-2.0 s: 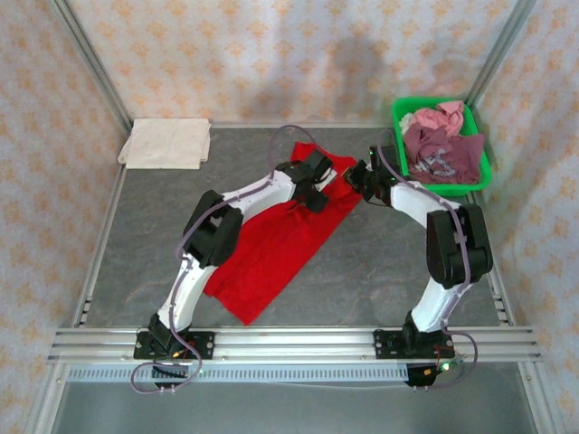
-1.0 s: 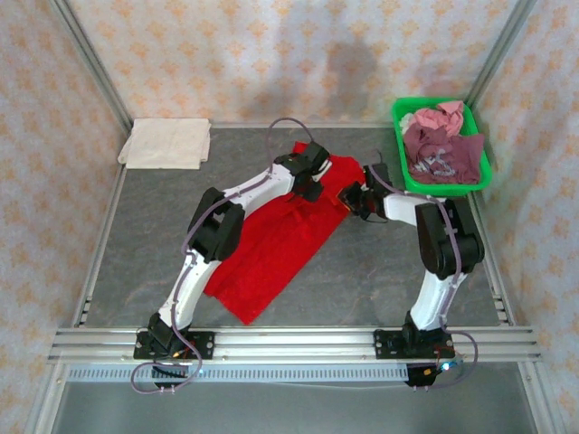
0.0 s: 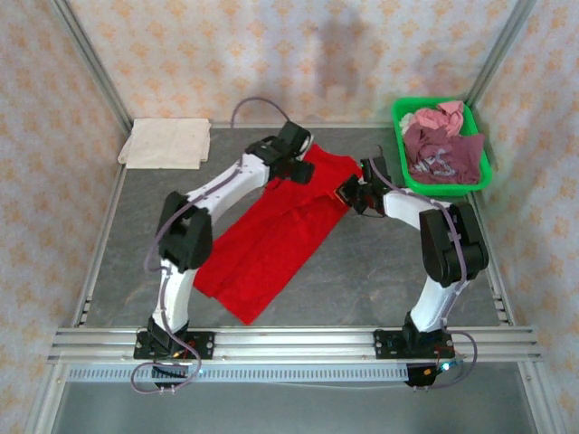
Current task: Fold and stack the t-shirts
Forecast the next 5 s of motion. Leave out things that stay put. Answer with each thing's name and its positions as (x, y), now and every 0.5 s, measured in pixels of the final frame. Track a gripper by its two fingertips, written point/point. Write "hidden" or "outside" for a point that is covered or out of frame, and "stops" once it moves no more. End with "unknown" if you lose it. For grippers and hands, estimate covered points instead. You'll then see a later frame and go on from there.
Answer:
red t-shirt: (276, 231) (276, 231) (276, 231) (276, 231) (275, 231) (275, 224) (275, 216) (275, 208) stops
robot's left gripper: (290, 167)/(306, 173) (267, 169)/(284, 173) (261, 167)/(278, 171) (259, 167)/(276, 169) (242, 213)/(257, 214) (243, 200)/(259, 199) (234, 208)/(250, 206) (204, 229)/(221, 225) (203, 234)/(220, 230) stops
robot's right gripper: (338, 194)/(338, 194) (340, 199)/(340, 199) (341, 212)/(344, 215) (351, 179)/(352, 180) (337, 191)/(337, 191) (308, 148)/(309, 148) (299, 163)/(302, 164) (250, 243)/(254, 245) (252, 247)/(257, 250) stops

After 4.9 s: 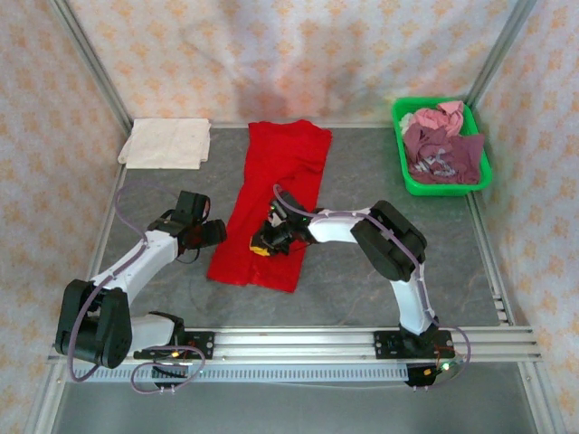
red t-shirt: (274, 206) (273, 206) (273, 206) (273, 206) (275, 206) (276, 207) (278, 208) (278, 208) (282, 204) (290, 197) (295, 194)
robot's left gripper: (203, 236)/(220, 232) (203, 238)/(220, 234) (203, 240)/(220, 236) (203, 239)/(221, 235) (202, 239)/(220, 235) (202, 238)/(220, 234) (206, 238)/(223, 233) (226, 206)/(239, 204) (254, 207)/(265, 206) (240, 193)/(255, 190) (229, 221)/(245, 219)
robot's right gripper: (252, 248)/(255, 250) (250, 248)/(251, 249) (251, 247)/(251, 247) (254, 253)/(254, 253) (256, 244)/(256, 244) (269, 256)/(270, 256) (270, 255)/(273, 257) (294, 205)/(295, 206) (309, 193)/(309, 193) (321, 171)/(321, 171) (308, 214)/(315, 217)

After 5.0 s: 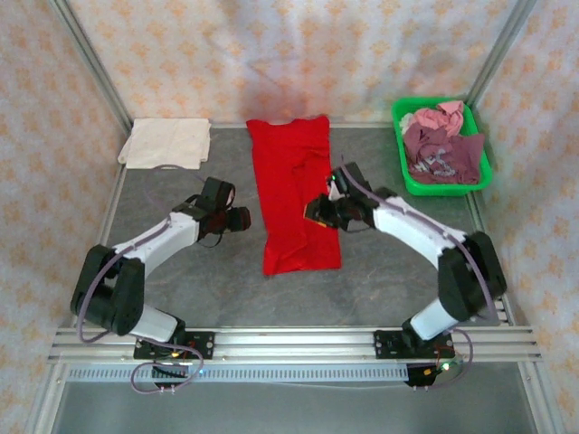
robot's left gripper: (229, 222)/(245, 219) (228, 237)/(252, 236) (228, 237)/(251, 236) (227, 237)/(251, 236) (225, 242)/(249, 241) (223, 242)/(248, 241) (221, 241)/(246, 239) (220, 242)/(246, 240) (252, 213)/(265, 213) (264, 148)/(272, 147) (265, 150)/(272, 148)
robot's right gripper: (307, 216)/(315, 219) (303, 253)/(311, 256) (299, 255)/(306, 258) (303, 257)/(309, 260) (301, 259)/(305, 260) (300, 251)/(300, 251) (307, 259)/(307, 259) (314, 271)/(319, 273) (324, 203)/(324, 203) (320, 152)/(320, 152) (310, 146)/(310, 146)

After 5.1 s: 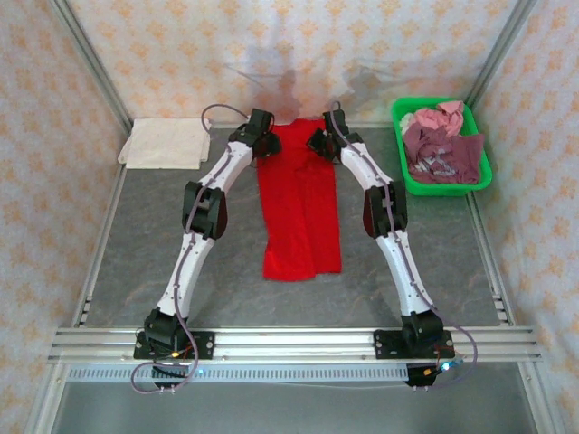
red t-shirt: (297, 198) (294, 195) (294, 195) (294, 195) (294, 195) (294, 195) (293, 196) (291, 201) (289, 201) (290, 188) (290, 180)
robot's left gripper: (267, 148)/(275, 146) (261, 140)/(274, 134) (242, 171)/(261, 168) (240, 258)/(259, 256) (252, 261)/(266, 260) (261, 265)/(264, 265) (257, 267)/(257, 267) (254, 268)/(254, 268) (248, 285)/(248, 285) (252, 226)/(252, 226) (256, 184)/(256, 184)
robot's right gripper: (310, 146)/(310, 146) (308, 136)/(311, 139) (321, 192)/(333, 196) (329, 246)/(340, 253) (328, 254)/(339, 261) (324, 257)/(334, 263) (319, 262)/(323, 265) (320, 261)/(320, 261) (324, 280)/(324, 280) (323, 220)/(323, 220) (324, 189)/(324, 189)

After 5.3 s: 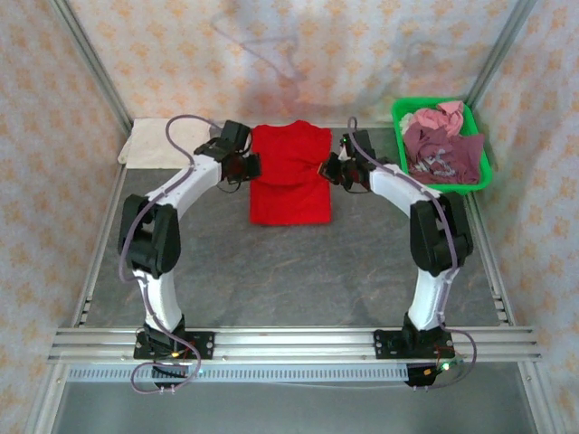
red t-shirt: (290, 175) (289, 172) (289, 172) (287, 180) (285, 190) (282, 199) (282, 199) (282, 199) (282, 198) (282, 197) (282, 212)
robot's left gripper: (254, 172)/(254, 172) (241, 163)/(256, 160) (263, 198)/(271, 197) (259, 209)/(267, 208) (242, 230)/(258, 226) (237, 247)/(251, 242) (244, 251)/(254, 248) (246, 248)/(247, 247) (247, 247)/(247, 247) (246, 247)/(246, 247) (242, 259)/(242, 259)
robot's right gripper: (321, 173)/(321, 173) (321, 160)/(328, 165) (303, 196)/(304, 196) (305, 212)/(305, 212) (311, 218)/(316, 221) (318, 220)/(323, 223) (318, 220)/(323, 223) (325, 226)/(332, 231) (317, 240)/(324, 244) (317, 242)/(317, 242) (320, 252)/(320, 252)

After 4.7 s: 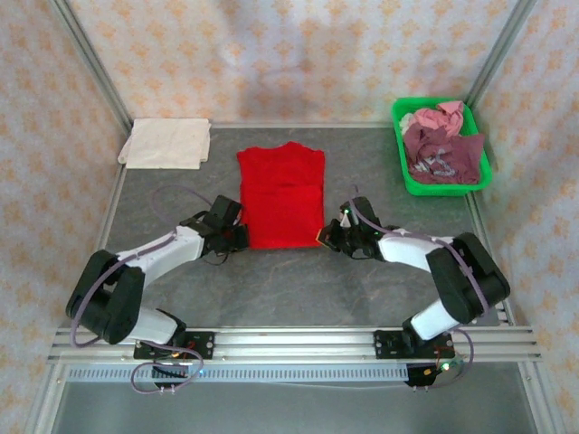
red t-shirt: (282, 197) (281, 215) (280, 208) (278, 204) (276, 200) (276, 197) (277, 199) (278, 204) (278, 211) stops
robot's left gripper: (244, 242)/(244, 242) (244, 265)/(244, 265) (232, 222)/(232, 222) (228, 201)/(228, 201) (225, 174)/(232, 173) (223, 176)/(240, 174) (254, 204)/(267, 203) (248, 200)/(263, 199) (221, 211)/(243, 203) (231, 220)/(249, 214) (260, 214)/(272, 210)
robot's right gripper: (319, 239)/(319, 239) (323, 260)/(323, 260) (324, 205)/(324, 205) (318, 184)/(318, 184) (311, 156)/(315, 160) (307, 167)/(313, 170) (303, 194)/(304, 195) (301, 214)/(304, 216) (321, 195)/(334, 203) (304, 203)/(315, 211) (295, 203)/(304, 211)

